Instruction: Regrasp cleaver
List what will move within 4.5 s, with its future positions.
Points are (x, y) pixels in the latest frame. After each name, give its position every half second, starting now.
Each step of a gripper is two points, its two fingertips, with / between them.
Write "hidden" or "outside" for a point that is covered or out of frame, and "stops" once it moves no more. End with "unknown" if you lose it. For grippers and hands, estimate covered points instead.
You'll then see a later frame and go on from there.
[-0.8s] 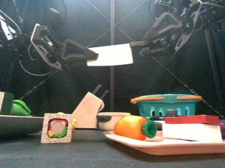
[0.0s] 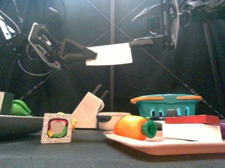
toy cleaver with white blade: (112, 53) (110, 56) (109, 56) (109, 56) (108, 57) (108, 57) (108, 57) (109, 56) (112, 53) (113, 55)
left gripper: (96, 55)/(95, 57) (95, 58)/(93, 59) (94, 59)/(92, 60) (93, 59)/(92, 60) (93, 59)/(91, 61) (93, 59)/(91, 61) (93, 59)/(92, 61) (94, 58)/(93, 59) (97, 56)/(95, 57) (97, 58)/(96, 59)
right gripper: (131, 21)/(134, 40) (129, 24)/(132, 41) (129, 27)/(134, 42) (130, 33)/(139, 44) (137, 31)/(144, 43) (148, 35)/(151, 48) (152, 35)/(151, 48) (150, 33)/(145, 47) (143, 43)/(139, 53) (142, 47)/(140, 51)

